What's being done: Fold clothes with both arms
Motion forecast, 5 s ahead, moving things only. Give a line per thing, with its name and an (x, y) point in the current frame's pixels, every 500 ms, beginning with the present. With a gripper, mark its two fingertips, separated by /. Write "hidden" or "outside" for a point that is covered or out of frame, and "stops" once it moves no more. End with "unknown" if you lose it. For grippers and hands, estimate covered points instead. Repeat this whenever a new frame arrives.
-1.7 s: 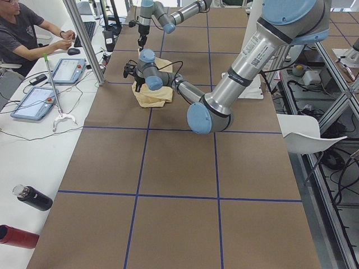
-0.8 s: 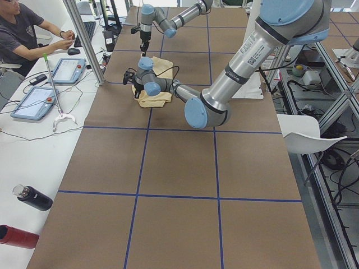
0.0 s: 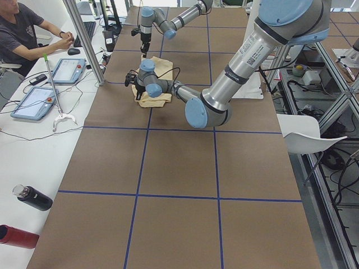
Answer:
pale yellow shirt: (154, 82) (154, 82) (154, 82) (154, 82) (154, 82) (154, 82) (154, 82) (154, 82) (154, 82) (162, 82) (170, 82)
robot's left gripper: (138, 100)/(138, 99) (138, 97)/(138, 97) (137, 100)/(139, 93) (136, 99)/(139, 88) stops
robot's right gripper: (145, 58)/(145, 58) (146, 59)/(146, 59) (143, 60)/(145, 58) (144, 59)/(148, 55) (160, 60)/(164, 56) (170, 66)/(173, 60) (170, 67)/(174, 62) (171, 67)/(172, 65) (172, 66)/(172, 66) (181, 69)/(181, 69) (200, 73)/(200, 73)

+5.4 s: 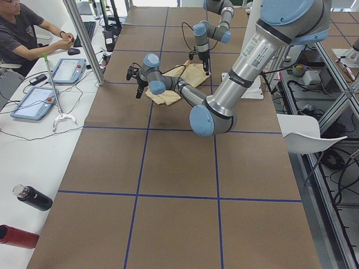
robot's left gripper: (137, 98)/(141, 87) (138, 97)/(141, 87) (146, 99)/(149, 88) (161, 102)/(163, 90) (166, 105)/(165, 94) (169, 106)/(168, 95) (171, 106)/(171, 97) (172, 105)/(171, 98) (172, 101)/(172, 99) (171, 99)/(171, 99) (166, 97)/(166, 97)
robot's right gripper: (208, 76)/(208, 76) (207, 75)/(207, 72) (183, 63)/(186, 58) (171, 53)/(174, 49) (169, 52)/(172, 48) stops

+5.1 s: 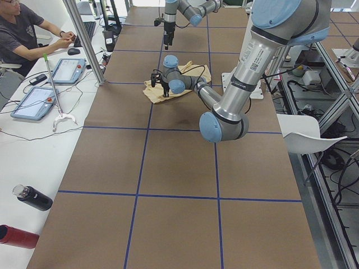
pale yellow shirt: (177, 82) (172, 84) (167, 86) (163, 87) stops
robot's left gripper: (165, 97)/(165, 97) (153, 97)/(153, 96) (140, 97)/(140, 97) (135, 97)/(135, 96) (132, 98)/(134, 93) (127, 104)/(131, 92) (131, 108)/(136, 96) (131, 109)/(136, 97) (132, 112)/(137, 100) stops
robot's right gripper: (167, 50)/(171, 46) (166, 50)/(170, 46) (166, 50)/(170, 46) (166, 50)/(170, 46) (165, 52)/(169, 47) (166, 59)/(168, 53) (171, 73)/(171, 66) (179, 78)/(178, 70) (181, 79)/(180, 71) stops

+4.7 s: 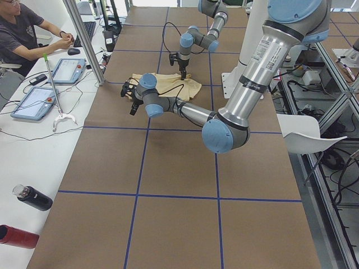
robot's right gripper: (182, 80)/(181, 72) (182, 79)/(180, 70) (181, 77)/(179, 68) (180, 74)/(179, 66) (178, 72)/(177, 64) (174, 72)/(173, 64) (167, 74)/(164, 66) (162, 76)/(160, 70) (162, 77)/(160, 72) (163, 79)/(161, 74) (163, 79)/(162, 75)

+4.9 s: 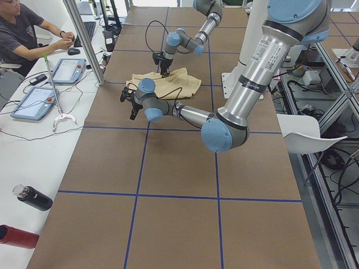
robot's right gripper: (163, 79)/(162, 75) (162, 77)/(162, 77) (161, 75)/(161, 75) (161, 74)/(161, 74) (162, 72)/(162, 72) (163, 71)/(163, 71) (163, 71)/(163, 70) (162, 70)/(161, 68) (162, 71)/(161, 67) (168, 70)/(166, 65) (173, 70)/(173, 64)

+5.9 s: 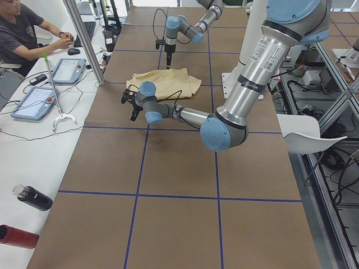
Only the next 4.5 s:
robot's right gripper: (169, 70)/(169, 64) (156, 74)/(156, 67) (147, 78)/(147, 70) (145, 79)/(144, 70) (143, 77)/(143, 68) (140, 71)/(139, 63) (140, 67)/(139, 59) (157, 62)/(157, 56) (171, 67)/(173, 61) (181, 71)/(183, 65)

